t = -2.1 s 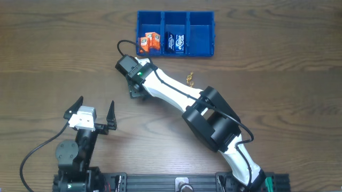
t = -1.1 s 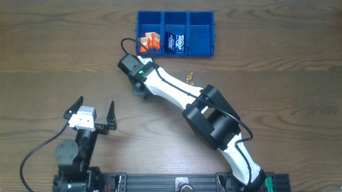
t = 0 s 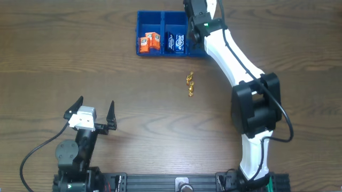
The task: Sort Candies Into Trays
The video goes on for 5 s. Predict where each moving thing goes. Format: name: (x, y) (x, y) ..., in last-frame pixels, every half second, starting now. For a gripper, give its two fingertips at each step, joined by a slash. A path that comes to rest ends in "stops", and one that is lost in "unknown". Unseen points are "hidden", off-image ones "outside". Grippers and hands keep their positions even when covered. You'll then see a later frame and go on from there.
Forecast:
robot's right gripper: (202, 26)/(205, 26) (195, 29)/(210, 30) (192, 29)/(214, 31) (190, 41)/(217, 43) (175, 89)/(199, 89) (177, 88)/(201, 89) (181, 87)/(199, 88) (187, 88)/(198, 88) (190, 86)/(195, 86) (192, 84)/(195, 84) (203, 16)/(207, 16)

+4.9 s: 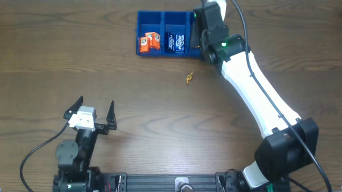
gold-wrapped candy: (190, 78) (190, 78) (190, 78) (190, 78) (190, 78) (190, 78) hidden hidden hidden hidden (200, 46)
robot's right gripper: (203, 21)/(207, 22) (200, 25)/(206, 25) (191, 24)/(216, 26) (184, 58)/(209, 60) (180, 74)/(203, 76) (182, 75)/(199, 77) (188, 76)/(193, 76) (192, 58)/(194, 58) (207, 14)/(210, 14) (193, 21)/(218, 23) (214, 7)/(244, 11)

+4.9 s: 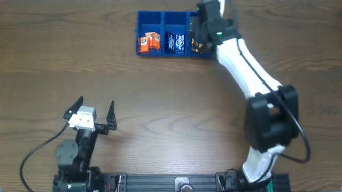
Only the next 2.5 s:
robot's right gripper: (201, 17)/(227, 20) (258, 26)/(291, 34) (256, 80)/(287, 88) (241, 95)/(270, 97) stops

